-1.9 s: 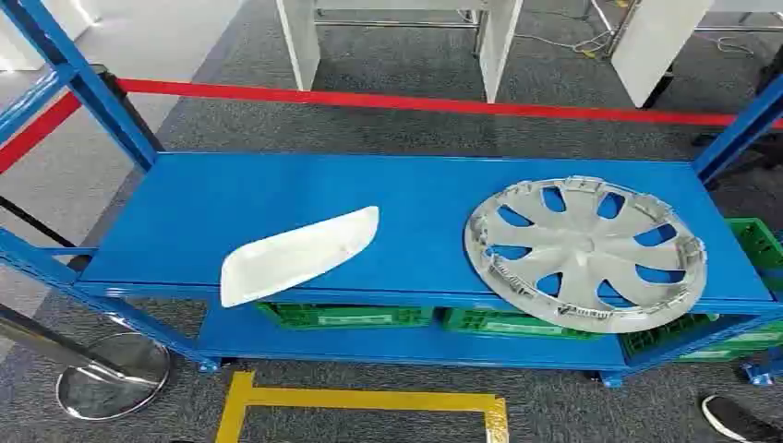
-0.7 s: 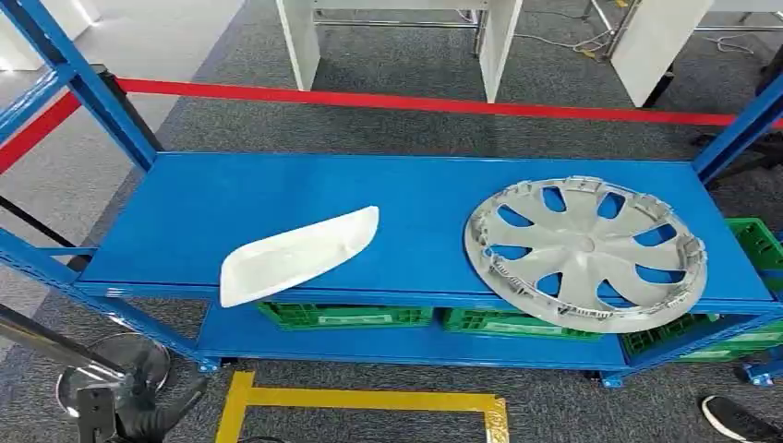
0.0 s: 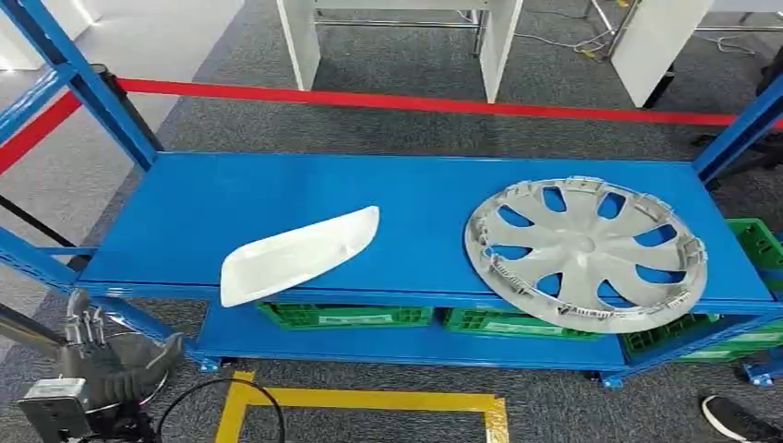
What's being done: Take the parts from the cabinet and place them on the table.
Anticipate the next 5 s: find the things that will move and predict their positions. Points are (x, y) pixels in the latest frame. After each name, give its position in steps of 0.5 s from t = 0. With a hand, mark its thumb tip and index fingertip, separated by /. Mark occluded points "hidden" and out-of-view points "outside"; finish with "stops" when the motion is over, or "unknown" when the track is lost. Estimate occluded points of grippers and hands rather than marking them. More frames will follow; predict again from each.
white curved mirror cover: (297, 255) (297, 255) (297, 255) (297, 255) (291, 248) (282, 241) (267, 239) (241, 232) (169, 248) (97, 263) (61, 273)
left robot hand: (179, 335)/(98, 308) (243, 340)/(171, 277) (248, 325)/(205, 264) (252, 309)/(239, 251) (253, 300)/(252, 265) (254, 295)/(257, 281) (256, 293)/(248, 279) (238, 294)/(222, 282) (187, 316)/(156, 315) (135, 337)/(90, 347) (108, 350)/(56, 365)

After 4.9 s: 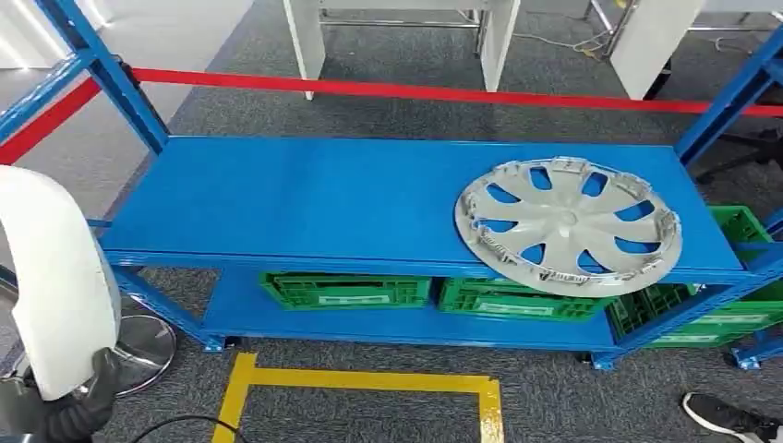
white curved mirror cover: (57, 275) (73, 264) (92, 252) (116, 251) (111, 261) (109, 266) (108, 270) (108, 274) (98, 276) (85, 278) (70, 281)
left robot hand: (104, 351)/(53, 367) (124, 343)/(67, 356) (145, 335)/(89, 347) (162, 334)/(107, 345) (156, 342)/(102, 354) (154, 347)/(99, 359) (153, 351)/(98, 363) (153, 355)/(97, 367) (146, 355)/(89, 369) (137, 355)/(79, 371) (126, 356)/(67, 373)

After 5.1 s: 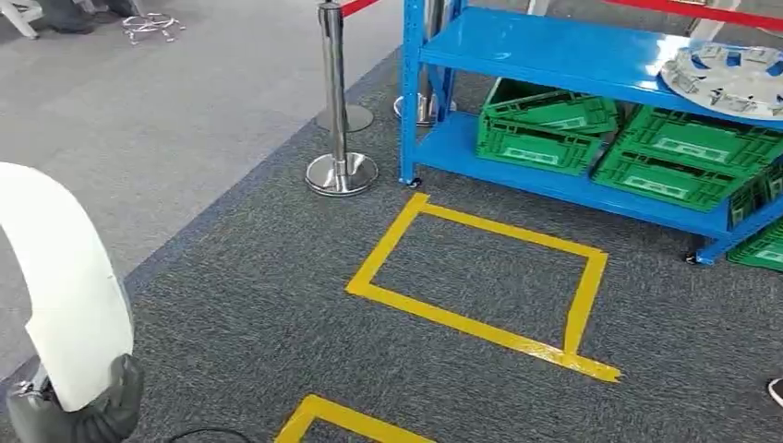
white curved mirror cover: (67, 281) (57, 281) (40, 289) (35, 289) (16, 300) (9, 300) (0, 302) (0, 306) (0, 312) stops
left robot hand: (124, 356)/(65, 373) (117, 351)/(56, 373) (103, 355)/(43, 379) (102, 355)/(41, 379) (81, 358)/(22, 385) (78, 356)/(16, 385) (67, 352)/(7, 381) (53, 348)/(0, 379) (25, 349)/(0, 381) (19, 347)/(0, 380) (5, 349)/(0, 382)

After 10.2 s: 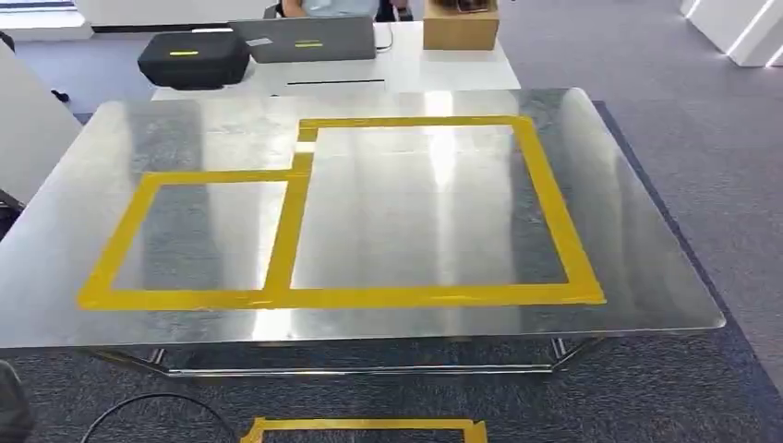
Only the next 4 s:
white curved mirror cover: hidden hidden hidden hidden (23, 276) (62, 250) (92, 240) (152, 228) (206, 226)
left robot hand: (0, 357)/(0, 390) (0, 354)/(0, 387) (0, 355)/(0, 388) (19, 343)/(0, 368) (53, 320)/(16, 331) (77, 298)/(43, 297) (95, 288)/(68, 278) (137, 274)/(122, 258) (187, 268)/(181, 250)

